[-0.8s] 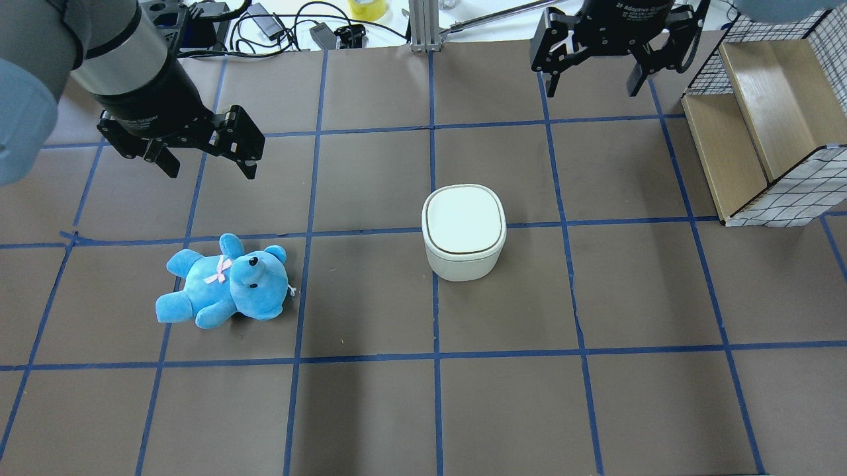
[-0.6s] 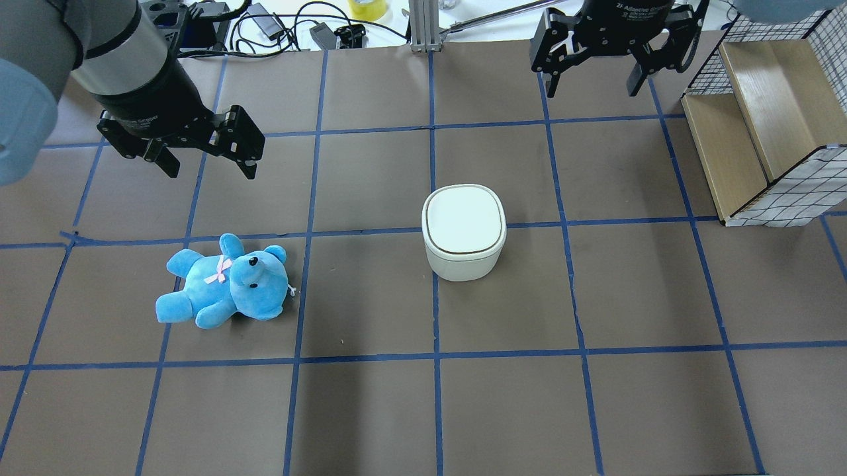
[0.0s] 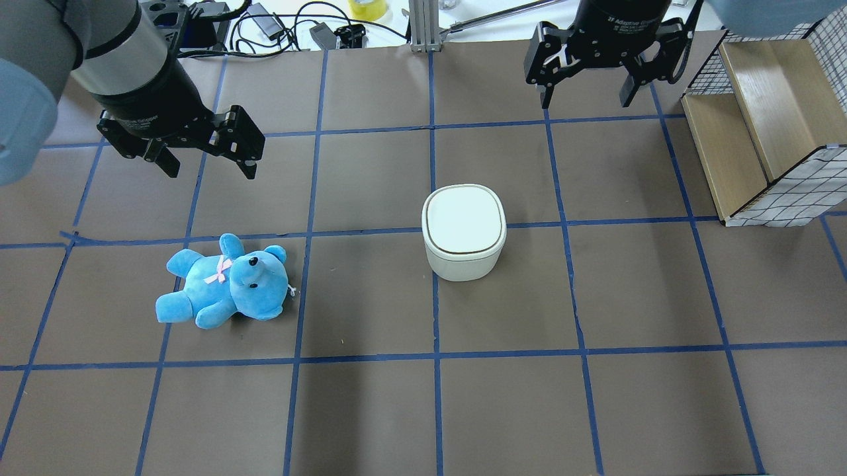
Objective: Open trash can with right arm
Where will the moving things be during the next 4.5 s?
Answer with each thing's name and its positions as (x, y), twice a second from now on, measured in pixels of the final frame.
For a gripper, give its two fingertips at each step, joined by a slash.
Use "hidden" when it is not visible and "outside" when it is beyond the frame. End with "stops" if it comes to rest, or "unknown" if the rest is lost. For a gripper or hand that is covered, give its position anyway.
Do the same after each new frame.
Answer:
robot's right gripper: (547, 104)/(620, 102) (497, 153)/(536, 151) (475, 196)/(475, 196) (474, 214)/(474, 214) (477, 219)/(477, 219) (470, 189)/(492, 187) (472, 145)/(540, 143) (534, 111)/(606, 107) (561, 103)/(634, 100) (562, 102)/(635, 99)

